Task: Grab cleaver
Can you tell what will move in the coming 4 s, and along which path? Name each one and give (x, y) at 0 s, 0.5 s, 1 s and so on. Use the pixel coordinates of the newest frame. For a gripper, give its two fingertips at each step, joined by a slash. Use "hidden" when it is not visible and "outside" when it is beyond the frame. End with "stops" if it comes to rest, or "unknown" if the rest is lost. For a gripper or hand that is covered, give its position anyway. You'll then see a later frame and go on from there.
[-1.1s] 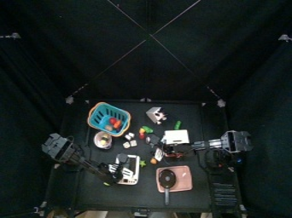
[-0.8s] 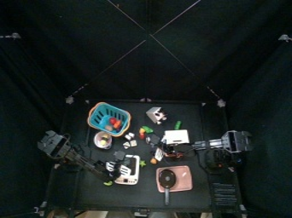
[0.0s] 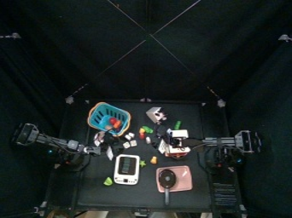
robot's left gripper: (123, 141)/(126, 150) (122, 128)/(126, 138) (123, 125)/(126, 135) (124, 131)/(126, 142) (120, 132)/(122, 143) stops
robot's right gripper: (150, 144)/(154, 135) (151, 130)/(157, 122) (149, 124)/(156, 117) (149, 123)/(157, 116) (150, 120)/(158, 114) (154, 117)/(161, 112) (154, 117)/(160, 112) (154, 117)/(159, 113) (155, 116)/(158, 114)

